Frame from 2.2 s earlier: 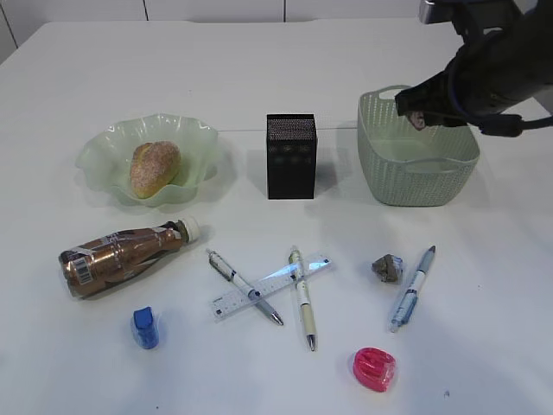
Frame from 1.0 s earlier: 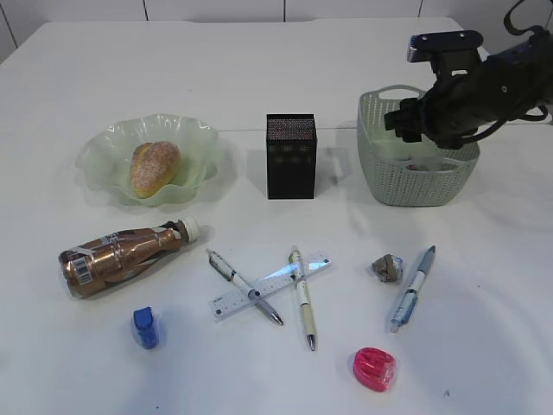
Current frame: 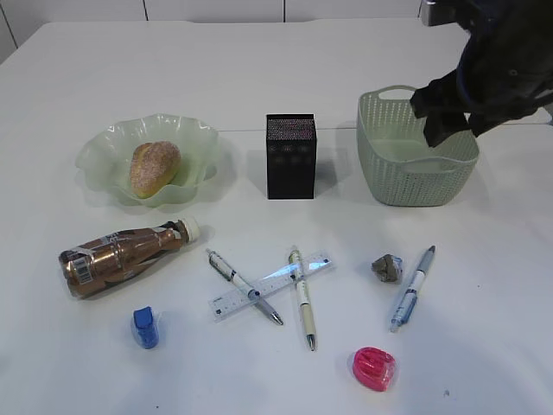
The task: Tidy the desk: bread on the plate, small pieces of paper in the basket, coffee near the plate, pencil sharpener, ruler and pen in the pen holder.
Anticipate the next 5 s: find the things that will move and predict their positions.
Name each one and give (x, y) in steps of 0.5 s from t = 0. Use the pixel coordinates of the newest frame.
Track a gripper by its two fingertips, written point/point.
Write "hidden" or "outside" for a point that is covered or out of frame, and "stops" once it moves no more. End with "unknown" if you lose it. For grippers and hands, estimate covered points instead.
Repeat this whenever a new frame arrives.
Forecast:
grey crumpled paper: (387, 268) (387, 268) (387, 268) (387, 268) (387, 268) (387, 268) (387, 244) (384, 169) (379, 115) hidden hidden
robot's right gripper: (429, 142)/(468, 132) (409, 190)/(444, 177) (387, 238)/(419, 226) (378, 258)/(408, 245) (371, 268)/(401, 255) (369, 280)/(398, 267) (381, 271)/(384, 270) (368, 163)/(371, 162) (387, 95)/(390, 94) (416, 115)/(419, 113) (396, 145)/(418, 137)

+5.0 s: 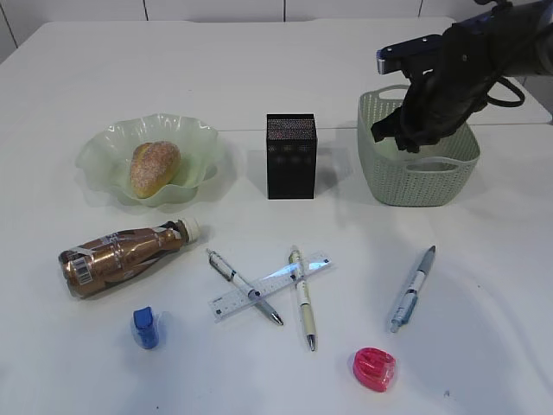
robot's left gripper: outside outside outside outside/(26, 284) (37, 157)/(69, 185) (84, 182)/(103, 211) (122, 175)/(138, 194) (136, 201)/(152, 223) (150, 192)/(167, 213) (155, 192)/(170, 209) (153, 201)/(171, 222)
robot's right gripper: (399, 146)/(417, 140) (403, 126)/(436, 115) (423, 90)/(462, 81) (412, 107)/(451, 100) (472, 28)/(518, 22) (549, 91)/outside outside stops

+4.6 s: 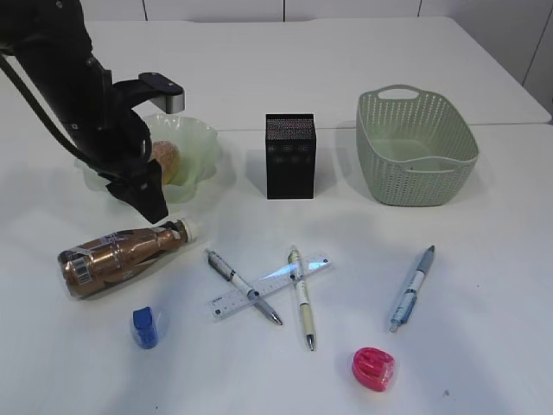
brown coffee bottle: (124, 256) (124, 256) (124, 256) (124, 256) (124, 256) (125, 257) (125, 261) (122, 262) (122, 262) (137, 233) (133, 184)
robot's left gripper: (155, 193)/(169, 211) (152, 208)/(169, 230) (154, 217)/(171, 239) (157, 223)/(174, 245) (156, 221)/(173, 243) (149, 231)/(165, 250) (153, 246)/(168, 265) (162, 239)/(175, 255) (159, 246)/(168, 257) (179, 204)/(189, 214) (174, 151)/(187, 156)

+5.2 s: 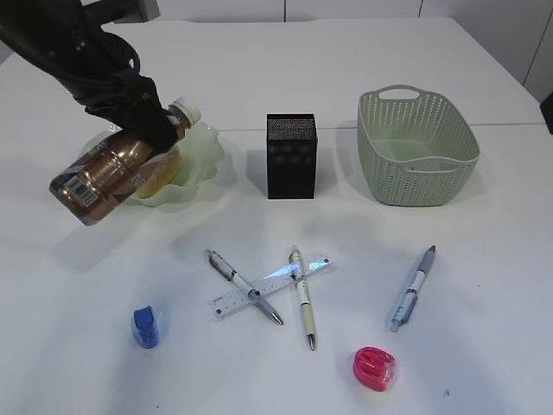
brown coffee bottle: (123, 163) (86, 150) (49, 137) (27, 174) (32, 206) (68, 202) (95, 205) (99, 201) (107, 200) stops
robot's left gripper: (165, 130)/(179, 135) (142, 90)/(156, 95) (90, 95)/(105, 102) (52, 107)/(73, 116) (35, 146)/(61, 149) (99, 154)/(123, 160) (108, 155)/(130, 152) (116, 155)/(138, 153) (129, 158)/(150, 159) (118, 173)/(139, 172) (109, 150)/(131, 149)

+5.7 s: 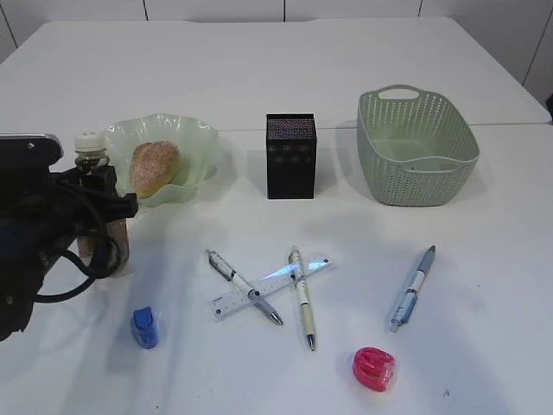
brown coffee bottle: (100, 207) (98, 205) (95, 203) (96, 202) (97, 199) (97, 195) (97, 196) (98, 201) (99, 201) (104, 196) (105, 196)
robot's left gripper: (114, 168)/(135, 168) (116, 170)/(137, 170) (105, 166)/(127, 166) (109, 166)/(131, 166) (113, 166)/(134, 167) (110, 157)/(132, 157) (110, 157)/(132, 157) (113, 162)/(134, 163) (111, 162)/(136, 163) (108, 155)/(140, 155) (92, 124)/(133, 124)

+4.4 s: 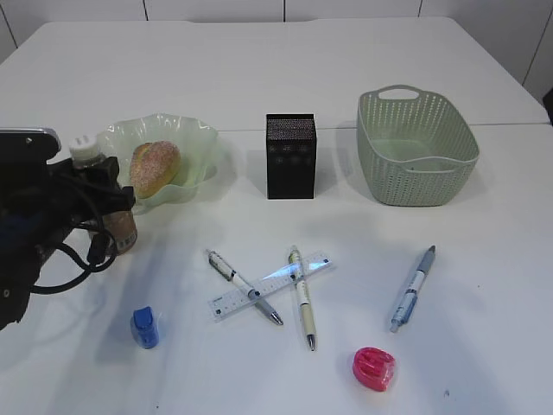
robot's left gripper: (108, 159)/(139, 159) (102, 143)/(139, 143) (62, 58)/(110, 57) (62, 62)/(111, 68) (28, 157)/(76, 170) (30, 257)/(76, 266) (36, 277)/(75, 298) (82, 283)/(123, 285) (106, 272)/(146, 265) (112, 302)/(150, 284) (9, 312)/(54, 313)
robot's right gripper: outside outside outside outside outside outside outside outside outside (549, 113)/outside (545, 110)/outside

